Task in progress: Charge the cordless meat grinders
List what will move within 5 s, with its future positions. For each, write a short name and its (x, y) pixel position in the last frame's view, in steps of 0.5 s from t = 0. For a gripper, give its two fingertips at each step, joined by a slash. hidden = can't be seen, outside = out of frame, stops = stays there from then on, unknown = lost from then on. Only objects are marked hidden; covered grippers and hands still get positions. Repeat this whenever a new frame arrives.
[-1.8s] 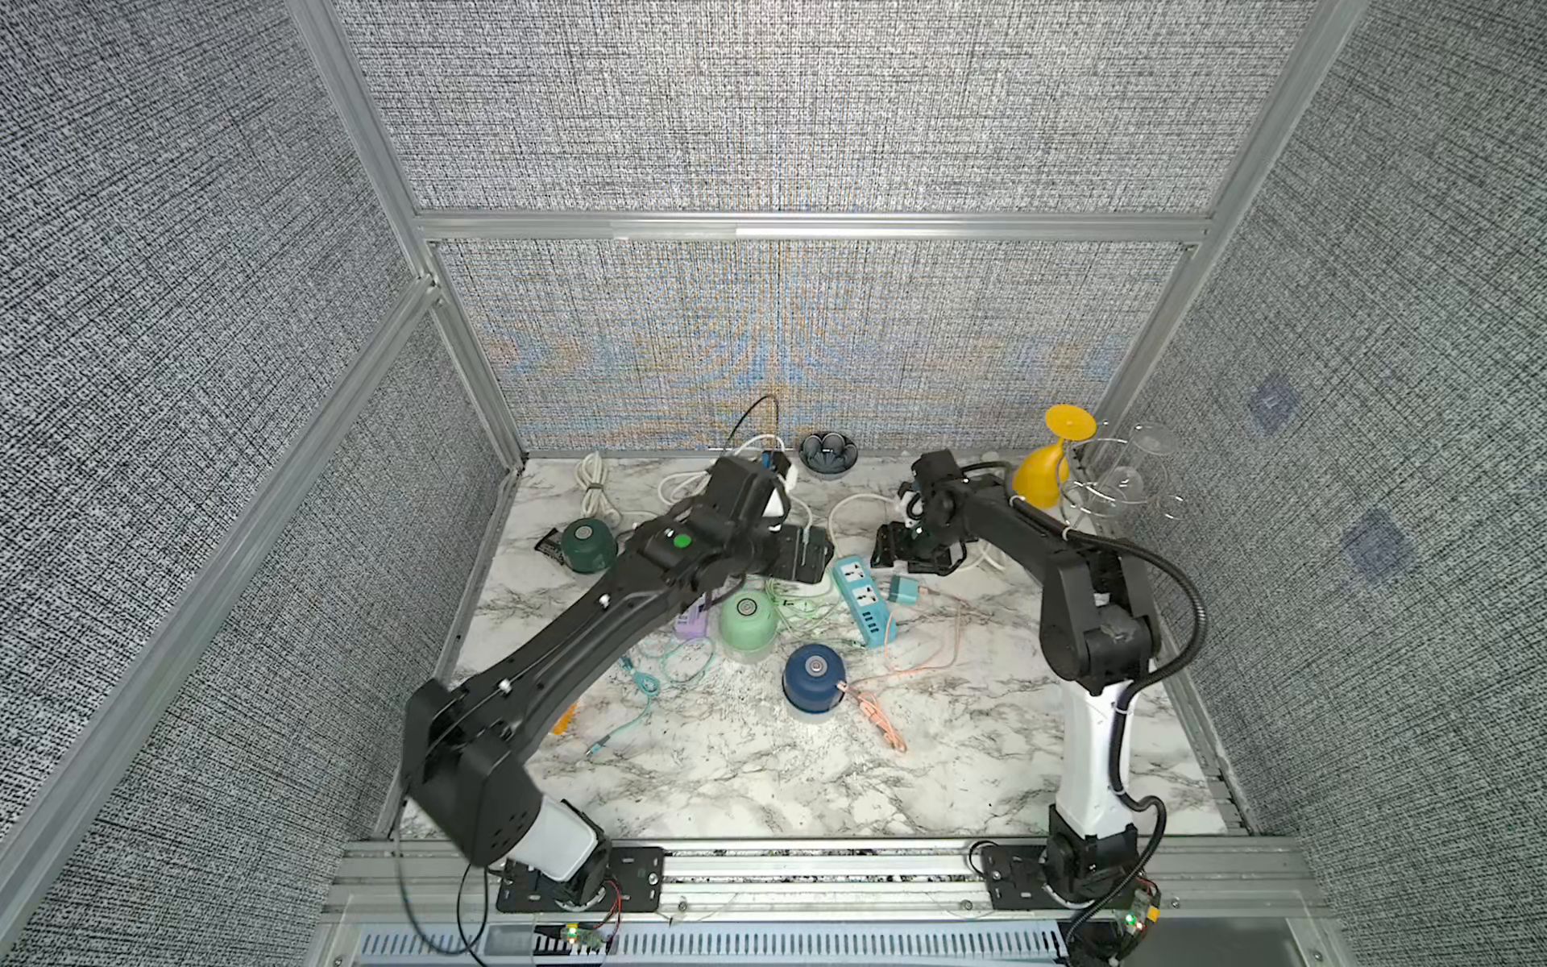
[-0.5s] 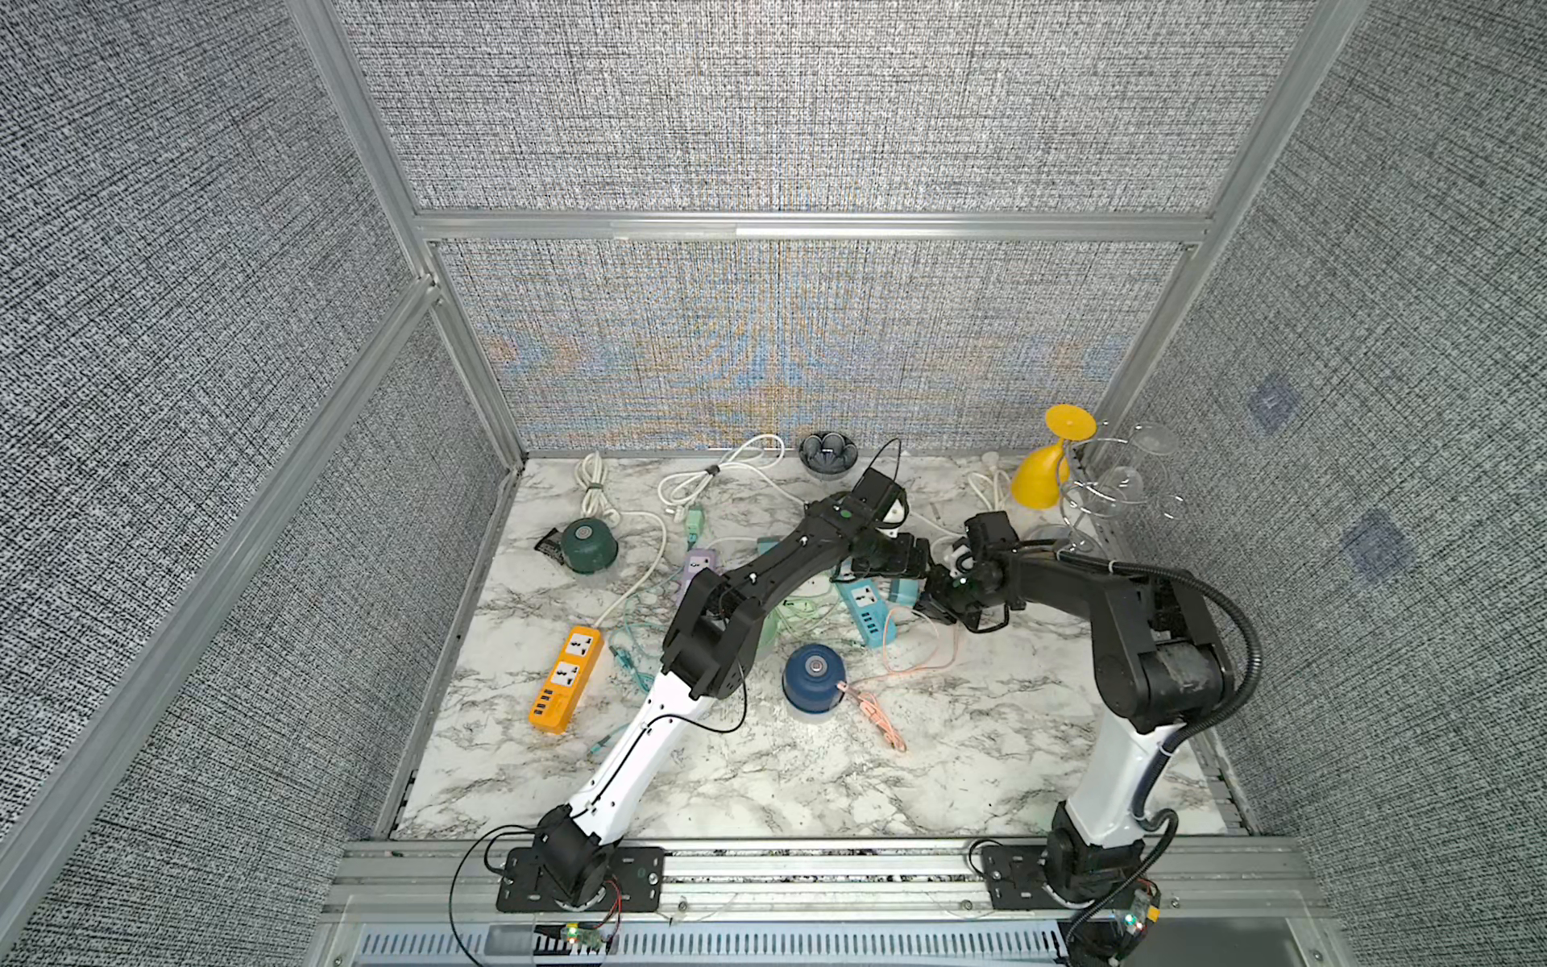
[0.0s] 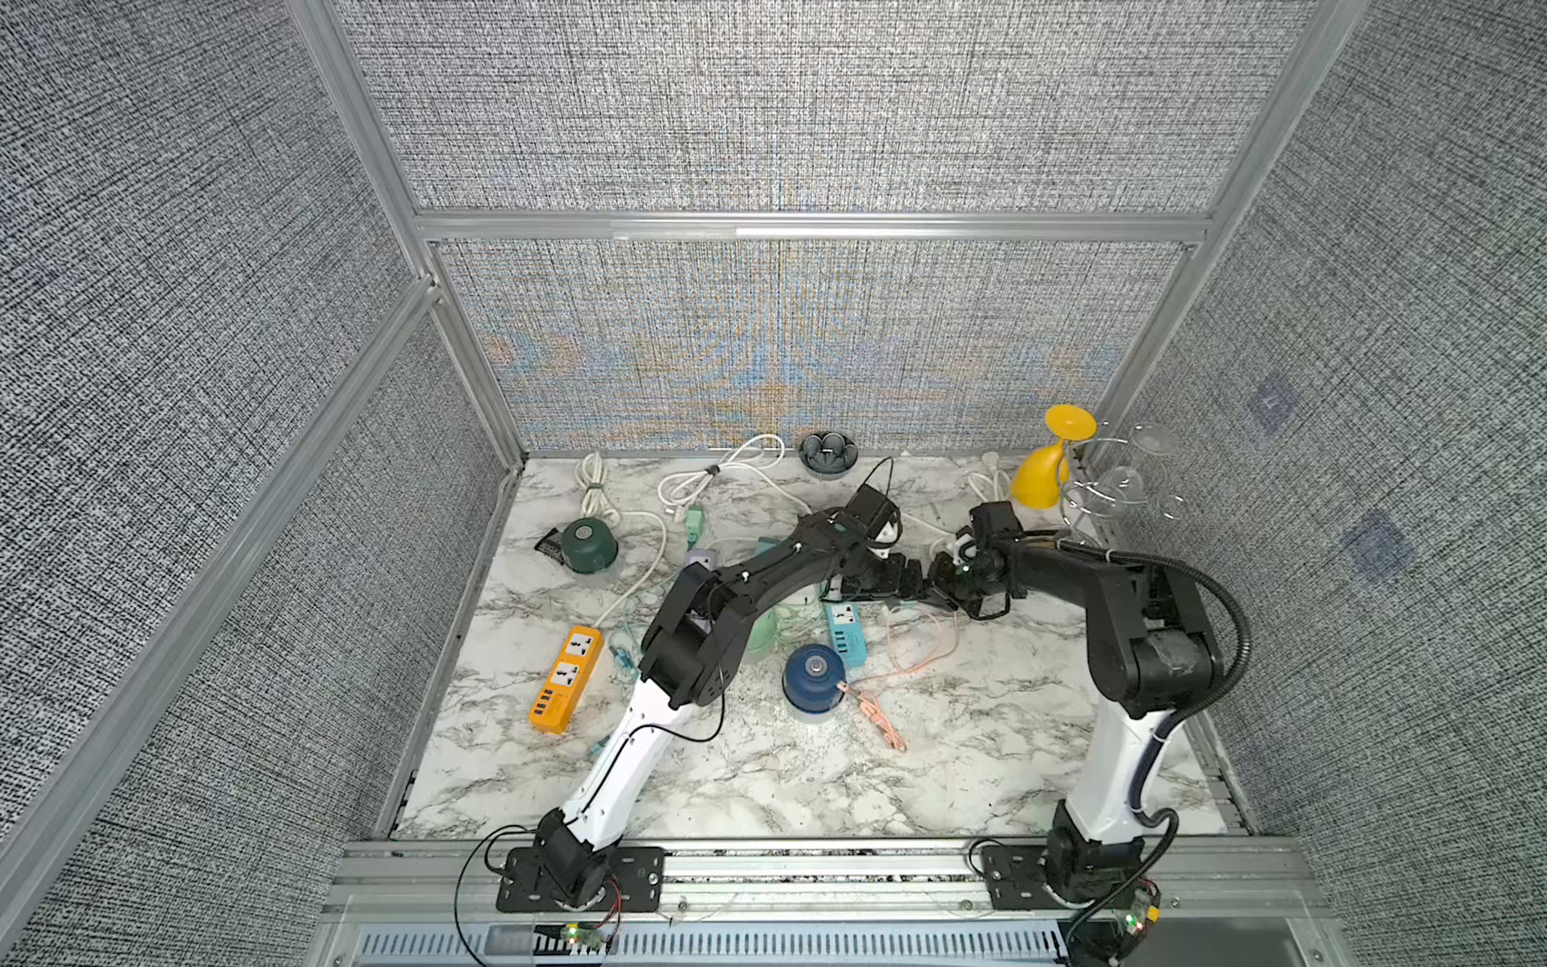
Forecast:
robot's left gripper: (882, 596)/(927, 595) (877, 605)/(917, 624) (877, 594)/(911, 628) (894, 603)/(907, 619) (880, 590)/(895, 608) (876, 572)/(891, 595) (872, 567)/(888, 592) (876, 568)/(891, 594) (881, 570)/(896, 596) (882, 570)/(898, 597) (823, 543)/(873, 600)
robot's right gripper: (918, 597)/(918, 597) (926, 604)/(928, 605) (929, 606)/(933, 609) (930, 604)/(937, 609) (983, 564)/(1013, 587) (941, 525)/(962, 542) (911, 544)/(931, 557) (891, 566)/(904, 576) (886, 568)/(892, 574) (891, 578)/(896, 582) (896, 567)/(902, 570)

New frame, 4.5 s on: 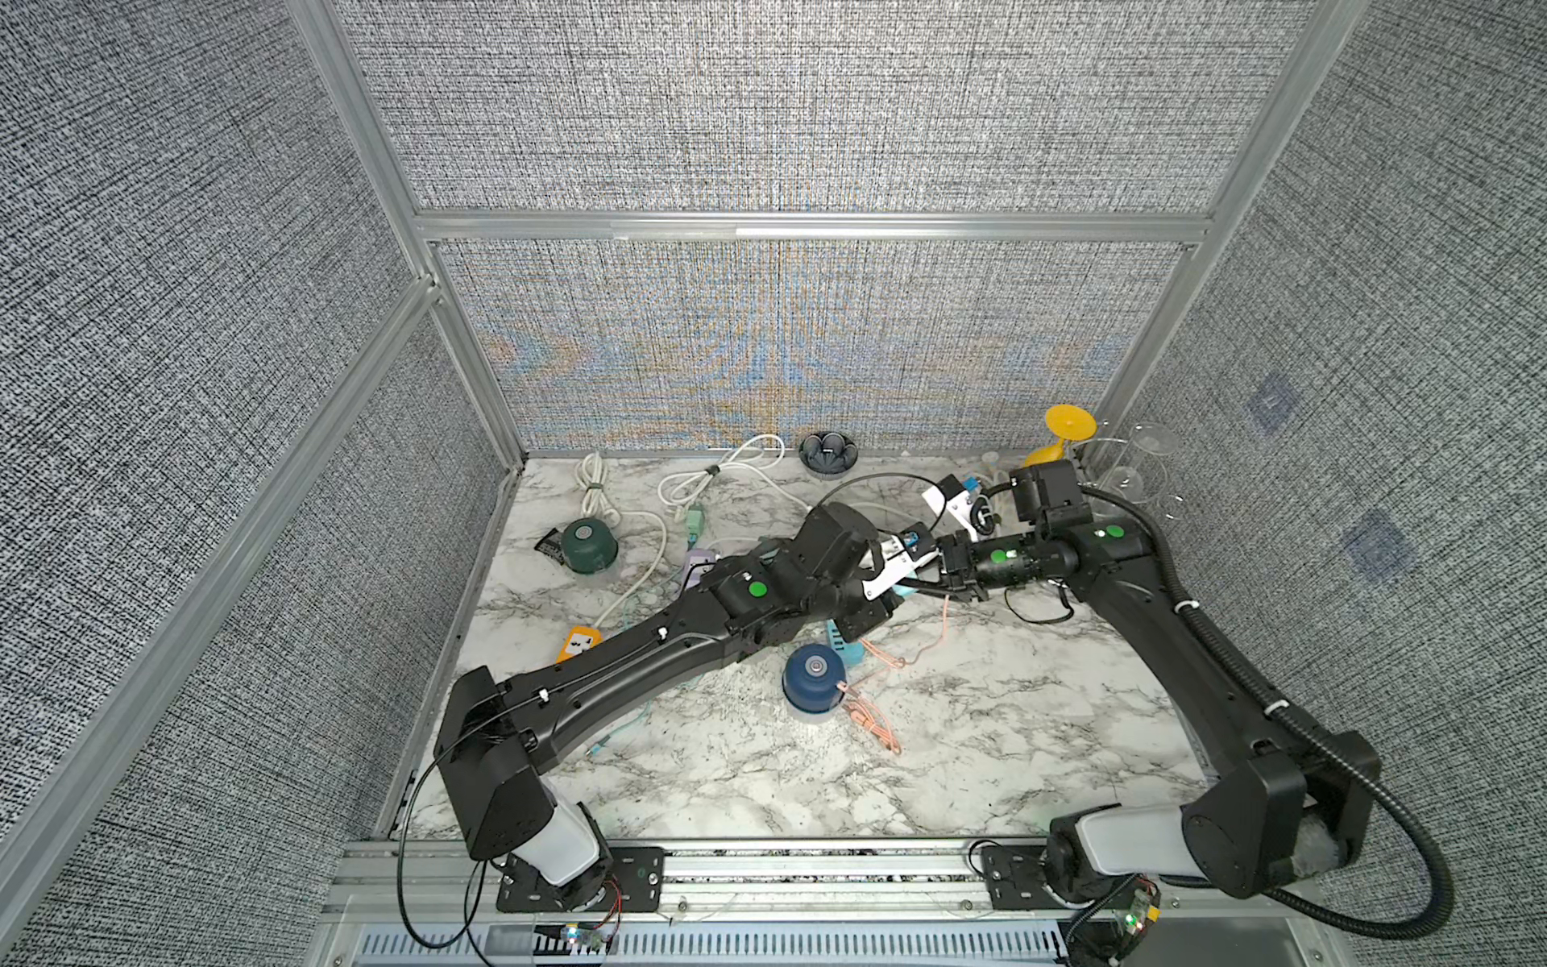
teal charger plug: (904, 590) hidden hidden hidden hidden hidden hidden hidden hidden (844, 588) (844, 592)
robot's left gripper: (882, 570)/(898, 597) (823, 543)/(873, 600) (686, 601)/(755, 613) (670, 619)/(738, 622) stops
robot's right gripper: (891, 578)/(896, 582) (896, 567)/(902, 570) (850, 569)/(862, 569) (844, 569)/(856, 569) (841, 576)/(852, 576) (841, 576)/(852, 576) (839, 569)/(851, 568) (838, 570)/(850, 569) (840, 576)/(851, 575) (838, 581)/(849, 580) (838, 593)/(850, 591)

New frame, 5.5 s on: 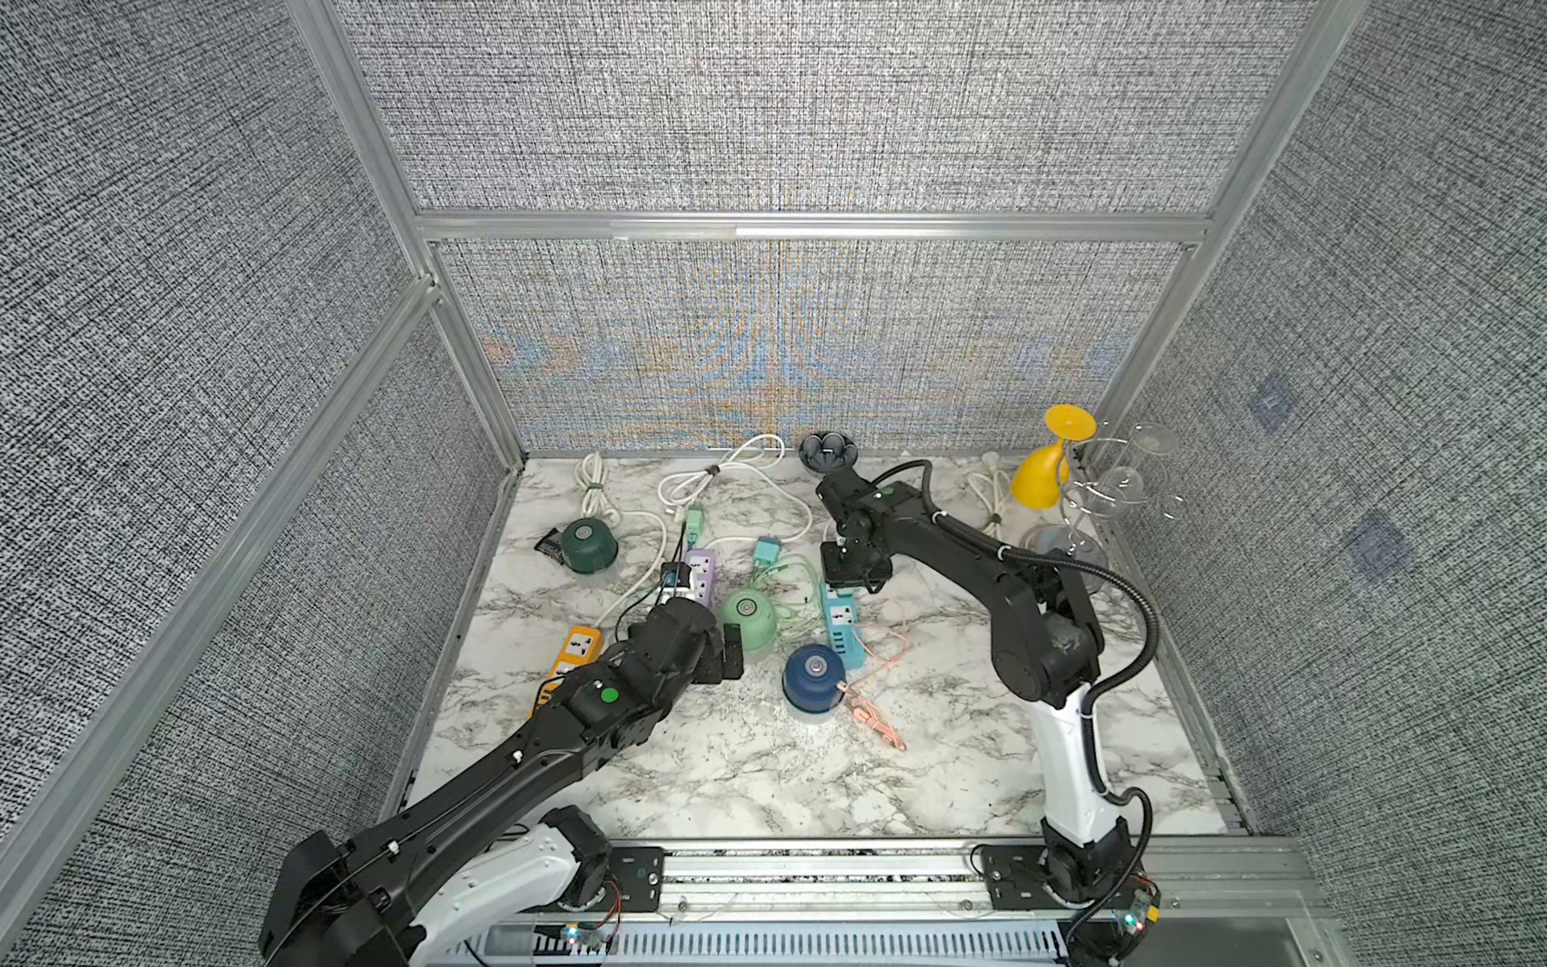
blue power strip: (841, 619) (841, 619) (841, 619) (840, 620) (857, 619) (885, 616) (900, 611) (916, 605) stops
dark blue meat grinder: (815, 677) (815, 677) (815, 677) (815, 677) (819, 677) (827, 677) (876, 679) (925, 681) (955, 682) stops
pink charging cable: (877, 694) (877, 694) (877, 694) (877, 694) (882, 697) (890, 701) (932, 709) (975, 718) (1001, 723) stops
robot's left gripper: (671, 629)/(736, 629) (682, 648)/(745, 647) (693, 664)/(744, 663) (706, 704)/(742, 703) (729, 693)/(768, 693) (757, 684)/(794, 687) (819, 676)/(854, 683) (884, 669)/(918, 677) (827, 670)/(879, 687) (715, 646)/(784, 658) (646, 651)/(711, 638)
robot's right gripper: (834, 582)/(853, 581) (819, 582)/(868, 577) (837, 545)/(868, 540) (815, 611)/(816, 610) (823, 626)/(823, 626) (867, 617)/(867, 617) (897, 599)/(898, 599) (906, 588)/(907, 588) (876, 579)/(892, 577) (827, 600)/(853, 593) (805, 636)/(825, 629)

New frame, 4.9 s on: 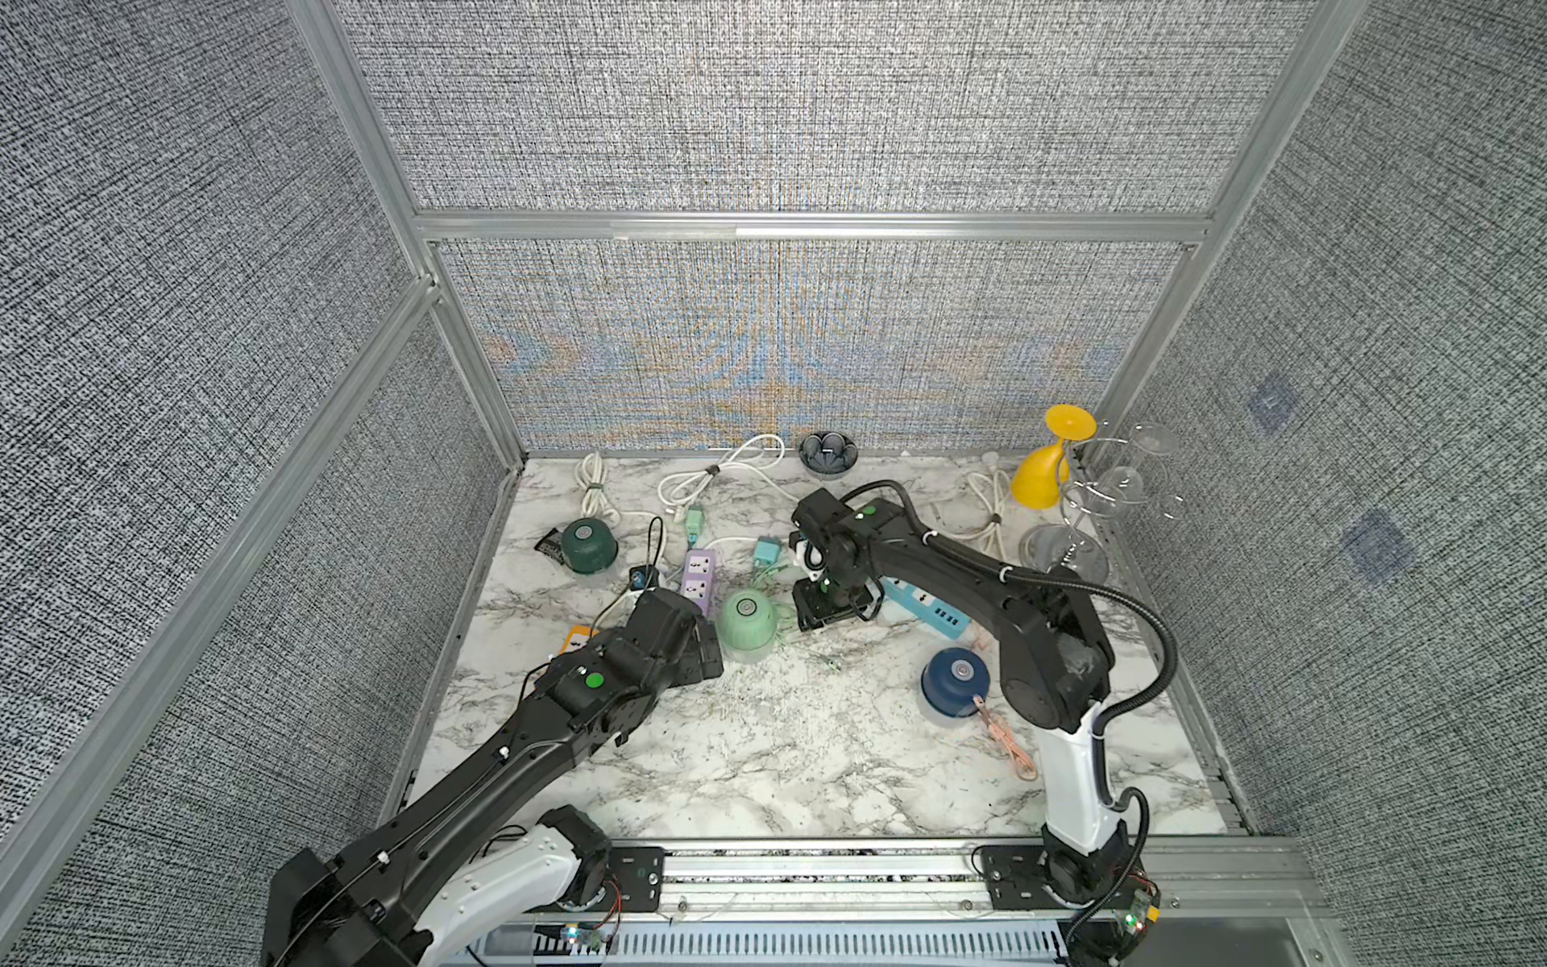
light green charging cable: (795, 600) (795, 600) (795, 600) (799, 609) hidden hidden hidden (819, 604) (819, 604) (818, 610) (813, 633)
robot's left gripper: (645, 649)/(711, 638) (650, 656)/(713, 643) (652, 657)/(716, 643) (692, 635)/(744, 625) (782, 624)/(829, 624) (814, 621)/(845, 623) (807, 625)/(832, 627) (813, 626)/(829, 627) (818, 625)/(825, 625) (816, 628)/(819, 628) (792, 686)/(795, 686)
robot's right gripper: (803, 627)/(828, 619) (804, 654)/(822, 646) (808, 655)/(817, 650) (833, 641)/(834, 641) (833, 598)/(833, 598) (816, 593)/(816, 593) (815, 592)/(816, 593) (816, 594)/(816, 594) (815, 594)/(815, 594) (803, 590)/(830, 598) (840, 646)/(864, 620)

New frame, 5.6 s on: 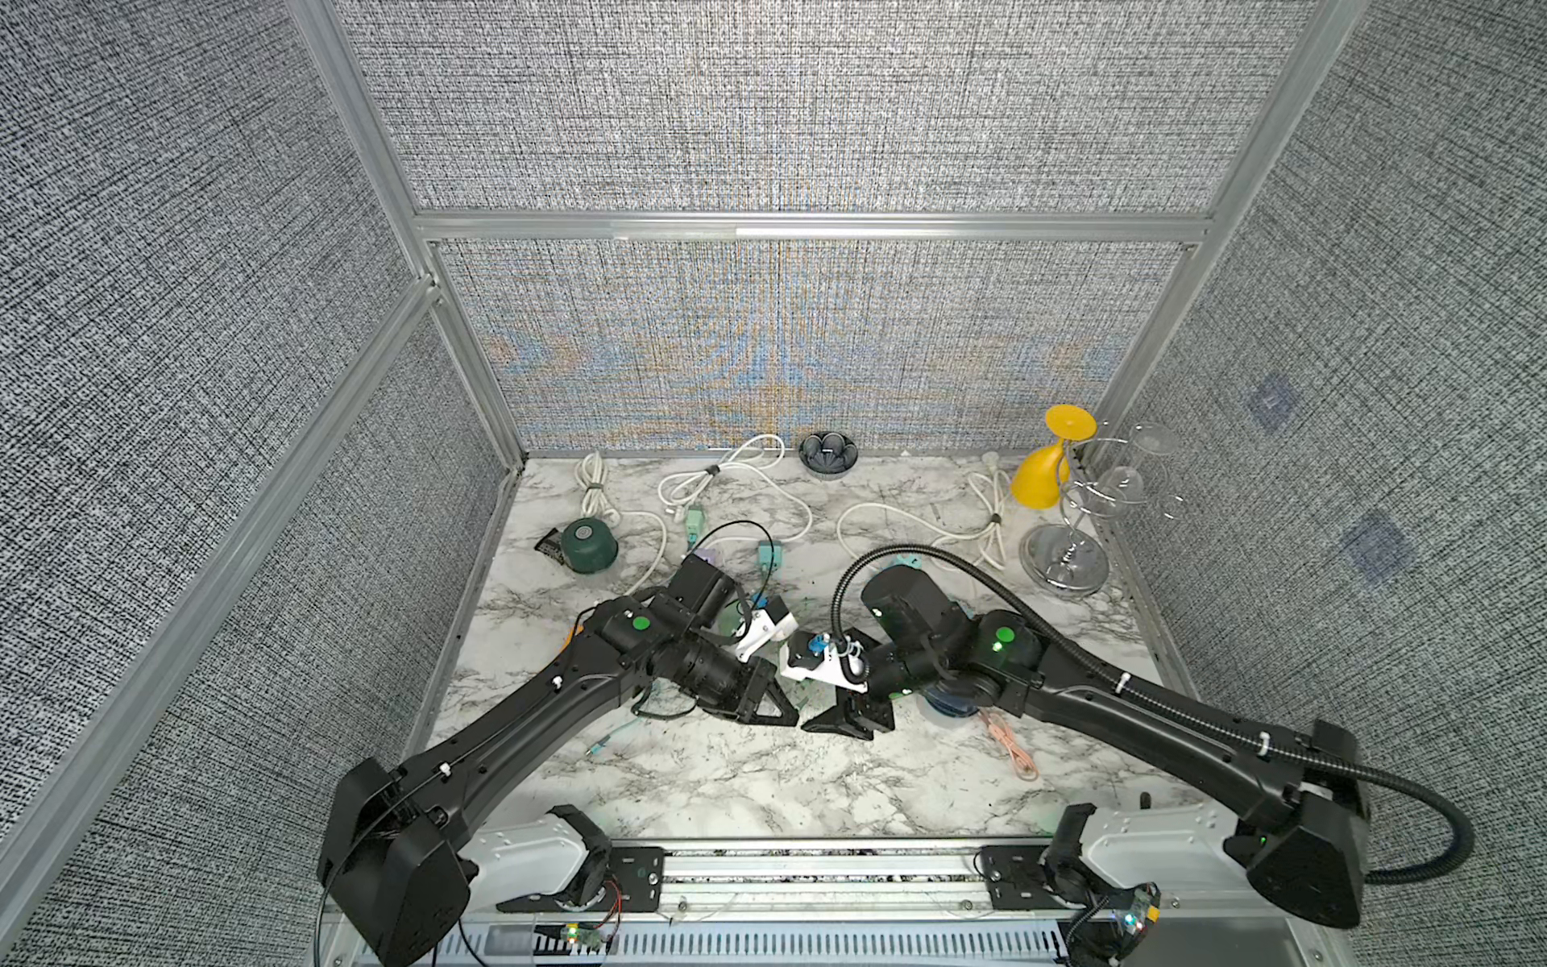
light green charging cable: (807, 677) hidden hidden hidden hidden (795, 648) stops
robot's left gripper: (792, 720)/(795, 720) (793, 721)/(795, 721) (792, 721)/(794, 722) (788, 720)/(791, 721) (762, 706)/(793, 704) (763, 661)/(792, 655) (778, 648)/(794, 643) (791, 650)/(801, 646) (795, 651)/(800, 648) (800, 643)/(802, 642) (800, 630)/(802, 629)
robot's right gripper: (804, 726)/(803, 677) (799, 716)/(797, 696) (800, 713)/(798, 699) (798, 704)/(798, 703) (794, 679)/(794, 678) (802, 669)/(802, 669) (799, 672)/(799, 672) (802, 663)/(803, 663) (801, 661)/(802, 661) (792, 665)/(830, 632) (814, 640)/(823, 632)

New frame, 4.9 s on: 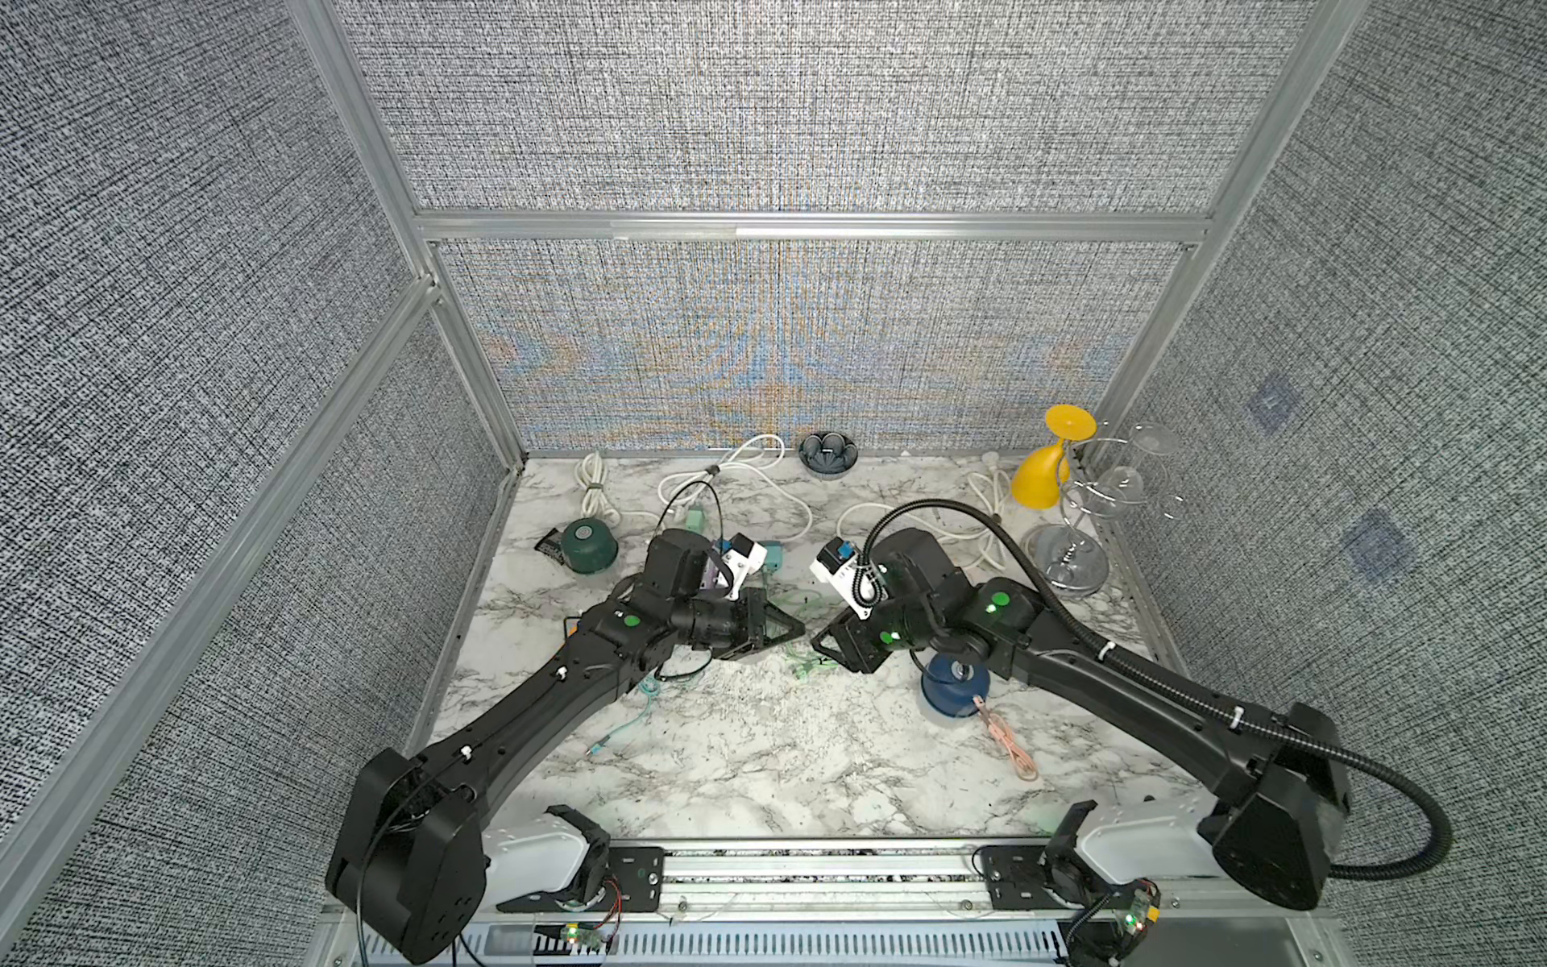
robot's left gripper: (800, 631)/(802, 630) (797, 634)/(799, 633) (794, 628)/(796, 627) (793, 629)/(795, 628) (792, 629)/(795, 628) (777, 630)/(803, 618) (706, 671)/(759, 668) (719, 660)/(774, 674) (718, 641)/(772, 659) (723, 630)/(776, 651) (728, 629)/(769, 645)
robot's right gripper: (813, 645)/(833, 627) (804, 644)/(822, 625) (807, 652)/(820, 637) (790, 645)/(801, 632) (796, 641)/(802, 633) (800, 637)/(801, 636) (834, 655)/(835, 654) (846, 650)/(847, 649) stops

